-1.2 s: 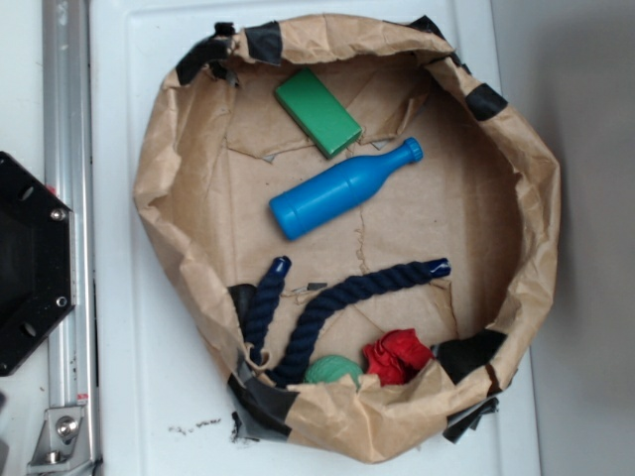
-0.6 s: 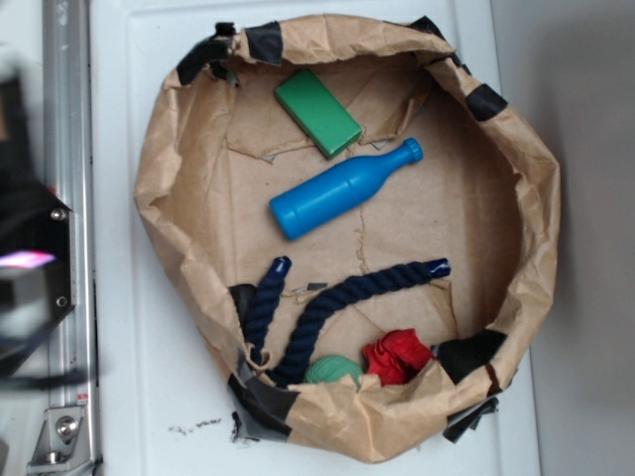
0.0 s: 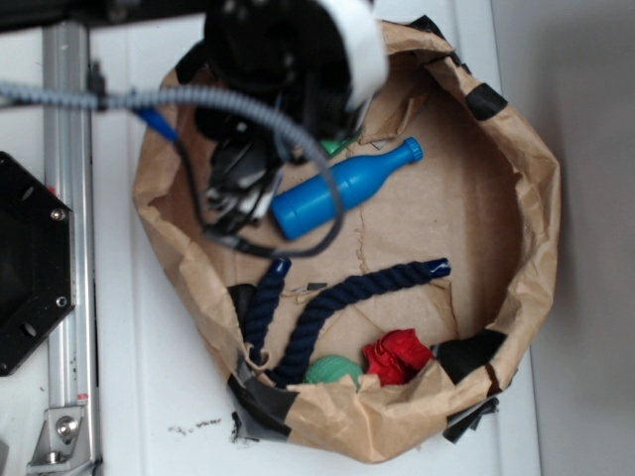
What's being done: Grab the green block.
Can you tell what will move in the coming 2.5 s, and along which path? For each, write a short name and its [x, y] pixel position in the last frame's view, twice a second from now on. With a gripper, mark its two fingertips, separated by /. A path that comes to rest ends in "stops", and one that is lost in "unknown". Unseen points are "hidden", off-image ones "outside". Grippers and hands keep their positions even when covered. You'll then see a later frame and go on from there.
black robot gripper: [248, 89]/[325, 145] [265, 105]/[326, 164] [270, 97]/[328, 154] [308, 101]/[363, 149] [318, 118]/[378, 157] [318, 128]/[376, 163]

